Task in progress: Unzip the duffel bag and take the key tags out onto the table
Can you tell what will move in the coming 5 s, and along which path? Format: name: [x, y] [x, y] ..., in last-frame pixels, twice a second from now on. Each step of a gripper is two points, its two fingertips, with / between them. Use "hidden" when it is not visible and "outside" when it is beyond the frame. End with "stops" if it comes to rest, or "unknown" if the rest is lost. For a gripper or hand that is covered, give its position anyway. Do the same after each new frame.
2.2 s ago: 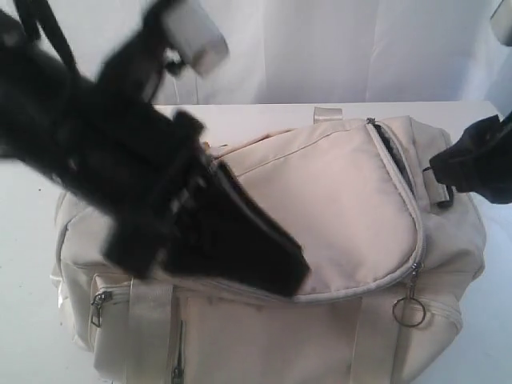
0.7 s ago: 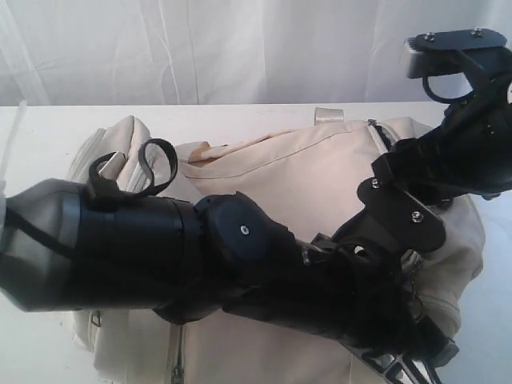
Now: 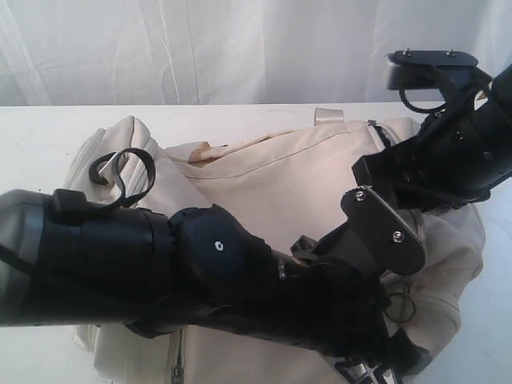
robot's left gripper: [388, 306]/[441, 362] [394, 286]/[448, 344] [373, 260]/[424, 311] [371, 249]/[422, 295] [380, 238]/[424, 274] [401, 254]/[408, 259] [406, 241]/[414, 248] [361, 226]/[366, 230] [324, 244]/[329, 247] [260, 263]/[264, 266] [172, 246]/[177, 249]
robot's right gripper: [368, 219]/[410, 214] [396, 224]/[398, 224] [392, 197]/[394, 197] [389, 190]/[391, 190] [387, 184]/[389, 184] [386, 184]/[389, 184] [387, 187]/[389, 187] [389, 192]/[391, 191] [397, 191]/[399, 190] [400, 190]/[402, 190] [403, 190]/[405, 190]

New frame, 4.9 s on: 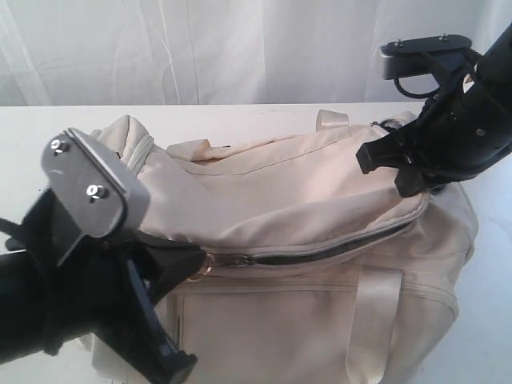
robot's left gripper: [194, 248]/[198, 252] [97, 216]/[102, 218] [12, 179]/[18, 181] [52, 139]/[57, 142] [104, 166]/[109, 169] [121, 155]/[125, 157] [142, 210]/[144, 212] [89, 175]/[92, 176] [100, 167]/[103, 169] [104, 138]/[107, 139] [149, 126]/[151, 127]
robot's right gripper: [402, 190]/[404, 190] [406, 192]/[408, 192] [403, 191]/[406, 191] [345, 180]/[386, 165] [386, 153]/[437, 134] [331, 152]/[370, 127] [280, 177]/[312, 132] [171, 243]/[199, 183] [139, 275]/[164, 218] [155, 261]/[157, 257] [158, 264]/[159, 261]

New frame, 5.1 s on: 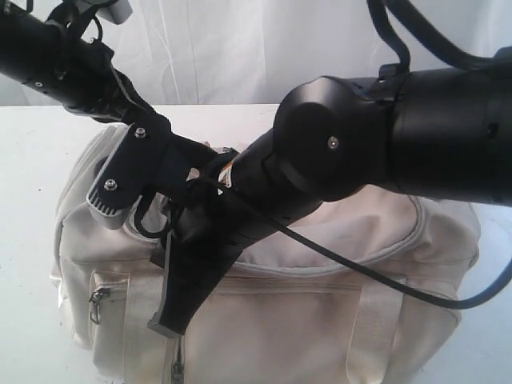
beige duffel bag: [265, 253] [265, 253] [266, 254] [266, 251] [266, 245] [266, 240] [266, 231] [266, 232] [266, 233] [266, 237] [266, 242]
robot's left gripper: [151, 118]/[153, 120] [156, 103]/[159, 104] [95, 37]/[133, 54] [30, 132]/[33, 134] [5, 244]/[8, 245] [1, 234]/[4, 236] [8, 242]/[11, 243] [9, 241]/[13, 243] [176, 143]/[177, 144] [218, 95]/[220, 95] [219, 86]/[221, 85]
robot's right gripper: [159, 268]/[160, 265] [161, 273]/[162, 270] [155, 304]/[176, 261] [221, 281]/[248, 222] [213, 268]/[233, 230] [240, 132]/[242, 130] [230, 32]/outside [264, 44]/[299, 10] [262, 48]/[297, 17] [263, 58]/[309, 21] [203, 88]/[209, 85]

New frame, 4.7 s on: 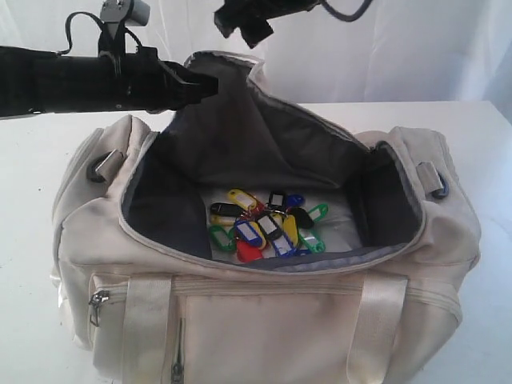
ring of colourful key tags: [267, 226] [267, 226] [267, 226] [267, 226] [267, 226] [266, 227] [268, 231] [266, 205] [261, 188] [257, 228] [257, 228]
robot's left gripper: [217, 88]/[219, 88] [220, 89]/[221, 89] [205, 106]/[207, 106] outside/[0, 121] outside outside stops
robot's right gripper: [244, 46]/[294, 12] [263, 138]/[263, 138] [382, 77]/[383, 77] [268, 75]/[268, 75] [224, 224]/[249, 200] [225, 256]/[257, 225] [239, 242]/[253, 232] [243, 149]/[257, 138] [289, 93]/[289, 92] [337, 59]/[337, 59] [223, 235]/[243, 183]

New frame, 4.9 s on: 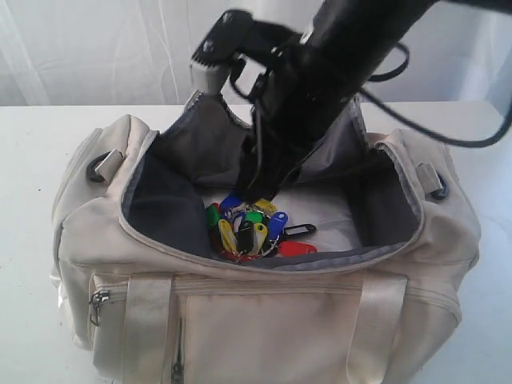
beige duffel bag: [266, 243] [266, 243] [266, 243] [266, 243] [266, 243] [266, 243] [266, 243] [265, 243] [233, 243] [189, 242] [188, 242]
ring of colourful key tags: [257, 228] [258, 230] [276, 235] [286, 220] [316, 158] [423, 124] [510, 174] [494, 296] [465, 303] [419, 296] [413, 276]
robot's right gripper: [239, 199]/[254, 164] [218, 281]/[237, 228] [246, 265]/[260, 230] [251, 165]/[253, 161] [288, 77]/[290, 73] outside outside [468, 225]/[471, 224] [369, 254]/[371, 251] [321, 235]/[323, 233] [382, 195]/[385, 193]

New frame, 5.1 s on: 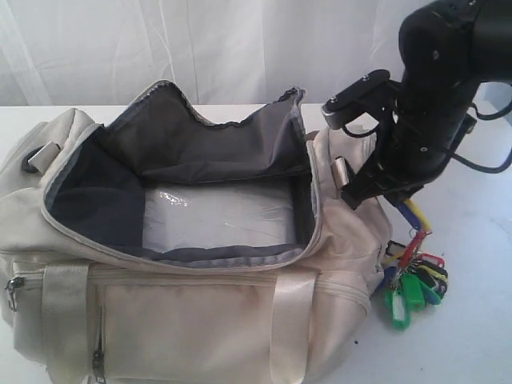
ring of colourful key tags: [414, 272] [418, 284] [429, 296] [437, 302] stops
robot's right gripper: [391, 202]/[395, 200] [400, 241]/[404, 240] [388, 242]/[427, 232] [426, 323]/[448, 317] [455, 118]/[455, 118] [478, 79]/[478, 79] stops

